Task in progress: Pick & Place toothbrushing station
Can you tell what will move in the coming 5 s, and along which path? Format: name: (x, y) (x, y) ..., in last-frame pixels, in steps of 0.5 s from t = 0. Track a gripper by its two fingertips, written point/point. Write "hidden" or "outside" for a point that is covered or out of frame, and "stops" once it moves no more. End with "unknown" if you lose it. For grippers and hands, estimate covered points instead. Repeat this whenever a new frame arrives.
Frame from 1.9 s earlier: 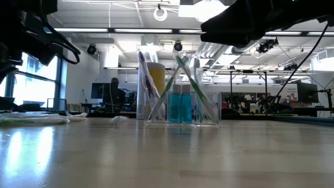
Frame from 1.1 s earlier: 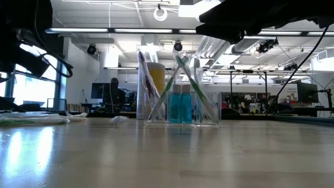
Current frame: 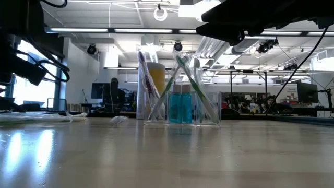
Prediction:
wrapped green and white toothbrush: (28, 120) (46, 76) (118, 52) (179, 57) (200, 56) (219, 50) (220, 55) (214, 74) (208, 71) (228, 55) (217, 36)
robot's left gripper: outside (33, 74)/(33, 74) (124, 45)/(124, 45) (161, 41)/(161, 41) (177, 40)/(177, 40) (188, 39)/(188, 39) (190, 36)/(190, 36) (193, 36)/(193, 37) outside/(189, 1) (134, 7)/(127, 8) (130, 27)/(125, 25)
robot's right gripper: (201, 18)/(197, 31) (208, 10)/(198, 29) (199, 11)/(193, 37) (193, 27)/(190, 49) (187, 29)/(185, 52) (191, 32)/(187, 55) (190, 42)/(189, 49) (190, 49)/(190, 50) (189, 49)/(189, 50) (210, 40)/(210, 40) (210, 19)/(210, 20)

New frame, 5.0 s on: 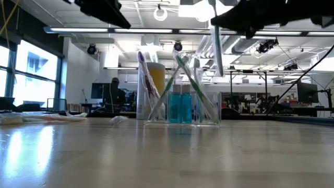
wrapped green and white toothbrush: (217, 36) (211, 53) (209, 85) stops
wrapped orange and white toothbrush: (44, 119) (44, 119) (44, 119) (44, 119) (44, 119) (44, 119) (44, 119) (44, 119) (44, 118) (43, 118) (61, 81)
robot's left gripper: (130, 27)/(125, 25) (130, 37)/(126, 34) (130, 34)/(126, 31) (125, 43)/(120, 39) (121, 48)/(116, 43) (83, 63)/(83, 58) (71, 78)/(76, 76) (70, 98)/(74, 98) (65, 110)/(68, 112) (52, 126)/(55, 128) (64, 113)/(64, 113)
robot's right gripper: (210, 19)/(210, 20) (209, 38)/(209, 39) (205, 70)/(205, 70) (202, 73)/(205, 77) (205, 57)/(211, 64) (214, 43)/(220, 49) (214, 41)/(220, 48) (214, 42)/(219, 49) (214, 43)/(219, 51) (214, 44)/(219, 51) (214, 35)/(218, 45)

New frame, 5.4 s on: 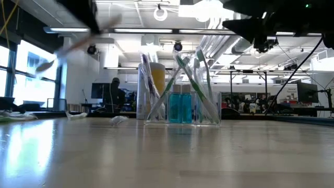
wrapped orange and white toothbrush: (79, 44) hidden hidden hidden hidden hidden (201, 55) (211, 50) (216, 60) (211, 85) (211, 85)
robot's left gripper: (99, 34)/(99, 33) outside outside outside outside outside outside (107, 28)/(100, 27) (96, 39)/(87, 35) (89, 38)/(80, 32) (71, 53)/(64, 48)
robot's right gripper: (222, 9)/(222, 25) outside/(218, 1) outside/(198, 3) outside outside outside (186, 8)/(186, 9) (207, 16)/(207, 16) (216, 39)/(216, 39) (204, 71)/(205, 71) (204, 64)/(207, 67)

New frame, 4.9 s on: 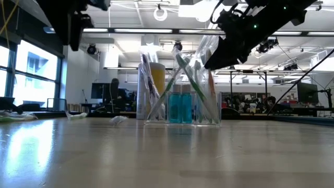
wrapped green toothbrush: (9, 116) (9, 116) (9, 116) (9, 116) (9, 116) (9, 116) (9, 116) (9, 116) (11, 117) (18, 111) (28, 96)
robot's left gripper: (75, 50)/(67, 45) (45, 69)/(45, 67) outside/(6, 98) outside outside (12, 98)/(20, 108) (25, 99)/(33, 108) (11, 112)/(19, 120) (12, 119)/(18, 123) (18, 119)/(18, 120) (53, 96)/(53, 96)
robot's right gripper: (204, 68)/(207, 70) (206, 46)/(209, 51) (207, 38)/(209, 44) (206, 35)/(208, 42) (206, 35)/(208, 41) (207, 35)/(208, 41) (207, 41)/(207, 47) (207, 38)/(207, 46) (208, 33)/(207, 41) (209, 28)/(208, 37) (211, 19)/(208, 28)

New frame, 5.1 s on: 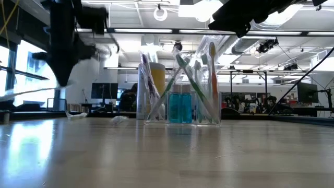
wrapped green toothbrush: (30, 92) (97, 50) (139, 40) (152, 56) (157, 78) (158, 84) stops
robot's left gripper: (62, 84)/(62, 84) (122, 21)/(122, 21) (144, 13)/(144, 13) (152, 32)/(152, 32) (158, 54)/(158, 54) (159, 63)/(159, 63) (158, 66)/(158, 65) (156, 67)/(159, 65) (156, 63)/(161, 60) (140, 41)/(144, 42) (102, 54)/(104, 57)
robot's right gripper: (212, 18)/(208, 27) (213, 10)/(208, 21) outside outside/(221, 2) outside/(221, 3) outside/(222, 2) outside/(222, 2) outside/(222, 4) outside/(223, 5) outside/(225, 12) (238, 4)/(226, 20)

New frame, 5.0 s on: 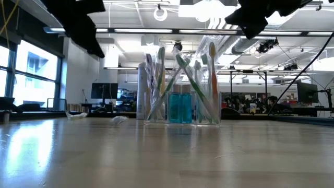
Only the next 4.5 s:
wrapped light green toothbrush: (76, 115) (76, 115) (76, 115) (76, 115) (76, 115) (78, 115) (80, 111) (88, 52) (97, 18) (114, 16)
robot's left gripper: (103, 52)/(105, 55) (92, 68)/(98, 70) (78, 81)/(86, 81) (76, 103)/(86, 103) (72, 108)/(81, 109) (76, 115)/(80, 116) (80, 110)/(80, 110) (90, 57)/(90, 57) (101, 4)/(101, 4) outside
robot's right gripper: (238, 3)/(226, 19) (229, 5)/(219, 20) (230, 5)/(219, 21) (231, 9)/(221, 24) (232, 14)/(222, 30) (223, 32)/(215, 45) (226, 29)/(217, 42) (227, 28)/(218, 42) outside/(208, 13) outside/(175, 6)

